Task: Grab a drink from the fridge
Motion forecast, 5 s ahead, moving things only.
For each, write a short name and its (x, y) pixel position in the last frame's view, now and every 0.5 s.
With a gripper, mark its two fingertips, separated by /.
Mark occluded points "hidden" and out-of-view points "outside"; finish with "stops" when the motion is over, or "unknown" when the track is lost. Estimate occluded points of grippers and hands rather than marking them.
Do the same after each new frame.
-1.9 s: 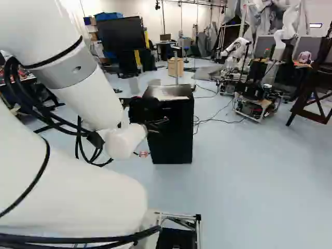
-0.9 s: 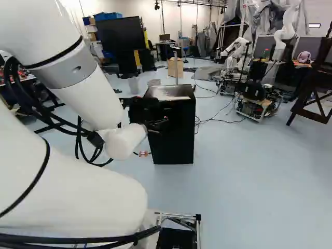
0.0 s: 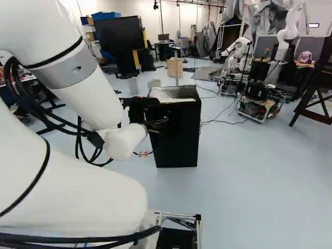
black mini fridge door: (176, 134) (180, 136) (185, 138) (189, 139) (193, 140) stops
black gripper with orange fingertips: (166, 118)/(139, 115) (166, 118)/(139, 115) (166, 118)/(139, 115) (166, 118)/(139, 115) (166, 118)/(139, 115) (166, 117)/(139, 114) (165, 115)/(139, 110) (164, 113)/(139, 107) (162, 111)/(139, 105) (160, 112)/(140, 105) (159, 114)/(142, 107)

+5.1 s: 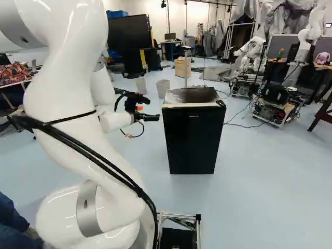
black gripper with orange fingertips: (159, 115)/(143, 108) (162, 119)/(147, 111) (165, 122)/(152, 113) (166, 122)/(155, 113) (166, 121)/(156, 110) (167, 120)/(158, 108) (167, 121)/(159, 108) (167, 122)/(160, 109) stops

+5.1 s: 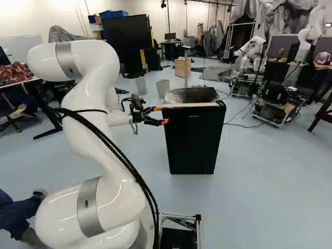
black mini fridge door: (193, 140) (193, 140) (193, 140) (193, 141) (193, 143) (193, 145) (194, 146) (194, 146) (194, 146) (195, 148) (197, 151)
black gripper with orange fingertips: (169, 120)/(162, 109) (170, 121)/(163, 109) (172, 122)/(165, 110) (173, 122)/(166, 110) (175, 126)/(168, 113) (176, 130)/(168, 118) (176, 132)/(168, 120) (176, 132)/(168, 120) (177, 133)/(169, 121) (180, 137)/(172, 124) (185, 143)/(178, 128)

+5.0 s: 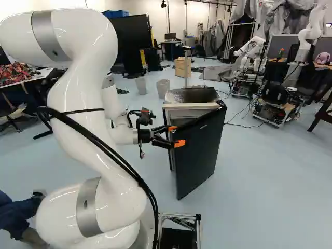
black mini fridge door: (197, 151) (201, 154) (206, 156) (212, 158) (219, 160) (227, 162) (234, 163) (238, 163) stops
black gripper with orange fingertips: (185, 143)/(178, 128) (192, 149)/(187, 132) (201, 156)/(198, 138) (210, 163)/(211, 143) (221, 166)/(224, 145) (232, 168)/(237, 146) (241, 169)/(250, 146) (246, 170)/(255, 147) (245, 172)/(250, 148) (246, 165)/(240, 143) (239, 156)/(226, 137)

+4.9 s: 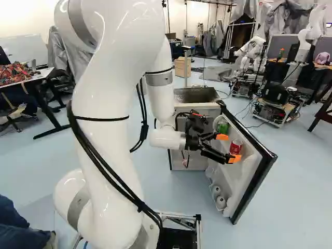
black gripper with orange fingertips: (241, 158)/(229, 138) (232, 148)/(216, 133) (223, 136)/(204, 127) (213, 127)/(192, 122) (205, 122)/(184, 120) (203, 121)/(182, 119) (206, 123)/(185, 121) (214, 129)/(192, 125) (223, 145)/(203, 134) (227, 148)/(206, 135) (227, 147)/(206, 133)

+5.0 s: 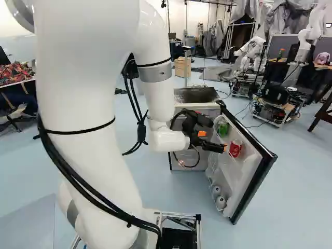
black gripper with orange fingertips: (227, 147)/(206, 133) (226, 146)/(207, 131) (223, 148)/(208, 131) (227, 148)/(214, 129) (230, 148)/(219, 127) (235, 149)/(225, 126) (239, 149)/(229, 127) (241, 151)/(230, 129) (241, 149)/(228, 129) stops

